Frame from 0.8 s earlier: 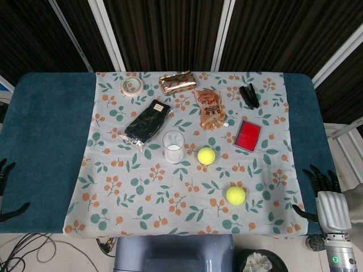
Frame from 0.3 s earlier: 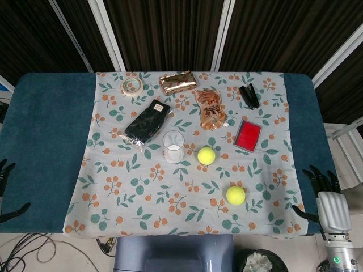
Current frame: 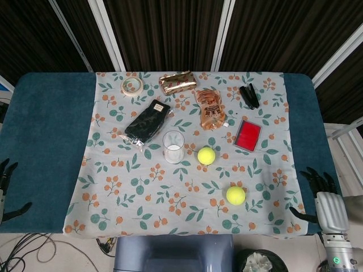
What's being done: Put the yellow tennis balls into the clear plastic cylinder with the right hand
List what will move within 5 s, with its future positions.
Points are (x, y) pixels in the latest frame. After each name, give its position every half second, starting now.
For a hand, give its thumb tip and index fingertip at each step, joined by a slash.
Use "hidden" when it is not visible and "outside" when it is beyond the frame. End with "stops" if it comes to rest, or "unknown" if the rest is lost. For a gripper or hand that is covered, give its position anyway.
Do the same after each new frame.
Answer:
yellow tennis ball: (206, 156) (206, 156) (206, 156) (206, 156) (206, 156) (208, 153) (208, 136) (200, 112) (174, 124) (173, 134) (174, 148)
yellow tennis ball: (235, 196) (235, 196) (235, 196) (234, 195) (226, 195) (221, 195) stops
left robot hand: (31, 203)/(17, 163) (33, 204)/(20, 165) (34, 205)/(21, 165) (30, 203)/(17, 164) (28, 202)/(13, 163) (26, 202)/(11, 163) (26, 202)/(12, 164) (26, 202)/(12, 165) (26, 203)/(12, 165) (23, 202)/(9, 164) (21, 201)/(6, 164)
right robot hand: (290, 208)/(300, 172) (270, 195)/(274, 158) (235, 181)/(235, 147) (213, 176)/(212, 144) (204, 171)/(204, 143) (202, 163)/(202, 142) (202, 145)/(202, 127) (193, 122)/(192, 102) (168, 135)/(165, 114) (168, 146)/(164, 124) (175, 151)/(171, 118)

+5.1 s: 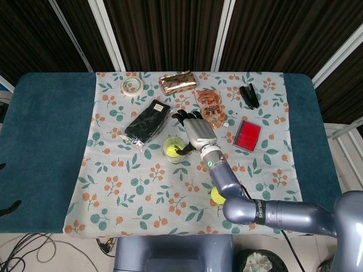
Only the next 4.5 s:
yellow tennis ball: (220, 194) (220, 194) (220, 194) (220, 194) (220, 195) (219, 192) (215, 166) (199, 137) (182, 134) (175, 141)
right robot hand: (177, 152)/(172, 116) (209, 176)/(204, 140) (222, 198)/(216, 163) (220, 208)/(214, 174) (217, 209)/(211, 178) (214, 203)/(212, 181) (210, 176)/(209, 156) (194, 148)/(193, 126) (178, 145)/(176, 123) (175, 148)/(171, 120)

